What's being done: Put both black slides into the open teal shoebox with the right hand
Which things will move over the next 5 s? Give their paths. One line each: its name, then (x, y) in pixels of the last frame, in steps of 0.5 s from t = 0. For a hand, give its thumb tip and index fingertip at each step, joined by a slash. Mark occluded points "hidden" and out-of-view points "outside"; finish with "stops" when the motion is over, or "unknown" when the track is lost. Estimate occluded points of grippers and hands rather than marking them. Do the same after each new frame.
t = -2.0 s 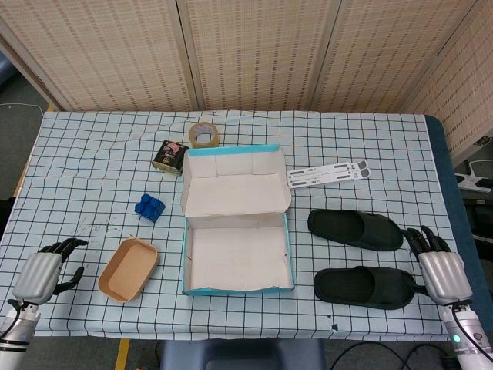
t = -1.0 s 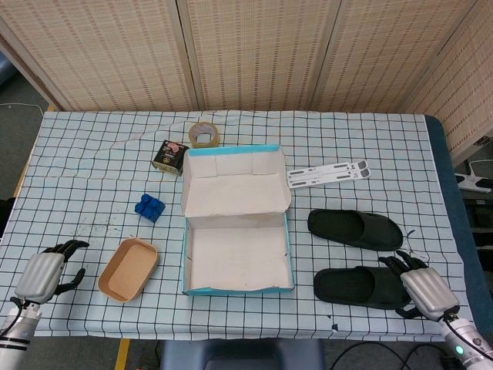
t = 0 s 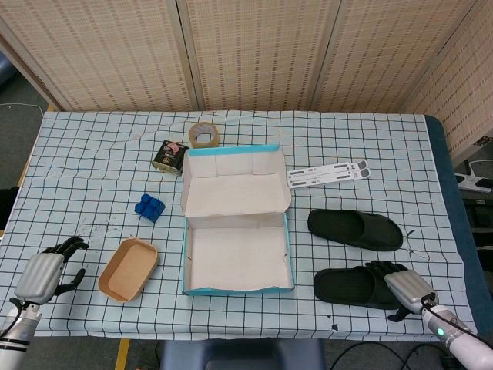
black slide sandal: (365, 288) (365, 288) (365, 288) (365, 287) (364, 287) (363, 284) (367, 276) (359, 265) (309, 259) (242, 261) (238, 267)
right robot hand: (387, 318)/(365, 264) (383, 315)/(362, 262) (383, 307)/(365, 255) (381, 308)/(364, 256) (381, 309)/(364, 258) (381, 305)/(366, 261) (385, 298)/(376, 255) (379, 289)/(370, 241) (332, 280)/(317, 232) (266, 278)/(250, 233) (259, 282)/(243, 240)

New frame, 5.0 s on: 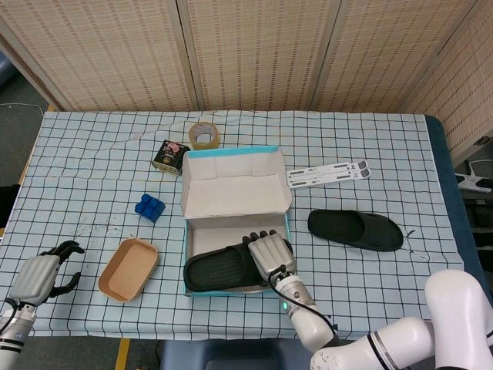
black slide sandal: (238, 267) (251, 272) (248, 272) (246, 268) stops
black slide sandal: (356, 230) (356, 230) (356, 230) (356, 230) (356, 230) (356, 230) (356, 230) (356, 230) (355, 232) (362, 218) (342, 219)
right robot hand: (259, 282)/(243, 240) (268, 285)/(254, 247) (266, 286)/(253, 247) (265, 285)/(245, 237) (280, 267)/(260, 214) (347, 246)/(340, 190) (358, 246)/(351, 196) (354, 250)/(351, 204) (354, 249)/(350, 213) (360, 237)/(359, 200) (343, 245)/(340, 199)

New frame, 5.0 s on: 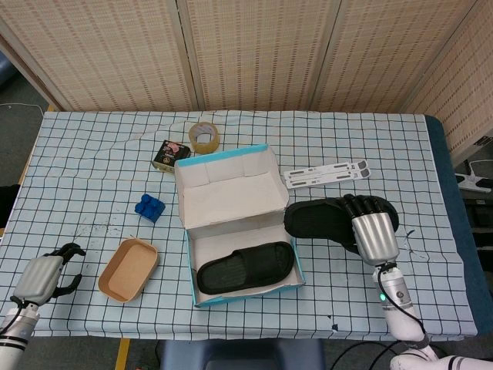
black slide sandal: (246, 267) (246, 267) (246, 267) (247, 268) (250, 268) (257, 265) (257, 267) (261, 267) (263, 267) (263, 267) (270, 277)
black slide sandal: (342, 219) (275, 227) (239, 224) (241, 234) (246, 236) (252, 235) (252, 241) (256, 241) (258, 238) (257, 238) (264, 248)
open teal shoebox: (236, 226) (236, 226) (236, 226) (240, 225) (244, 224) (250, 222) (251, 223) (253, 223) (254, 221) (254, 221) (259, 230)
right robot hand: (343, 245)/(340, 199) (287, 255)/(268, 210) (250, 250)/(232, 208) (248, 258)/(230, 219) (251, 259)/(233, 221) (255, 258)/(239, 221) (258, 260)/(242, 226) (261, 261)/(245, 224) (262, 260)/(245, 217) (257, 261)/(242, 226) (256, 263)/(246, 240)

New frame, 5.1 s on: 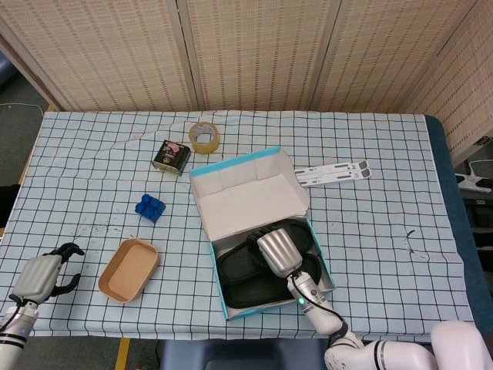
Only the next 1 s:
black slide sandal: (272, 280) (287, 278) (287, 278)
black slide sandal: (266, 251) (277, 249) (277, 250)
right robot hand: (257, 264)/(247, 241) (264, 260)/(255, 236) (279, 253)/(260, 220)

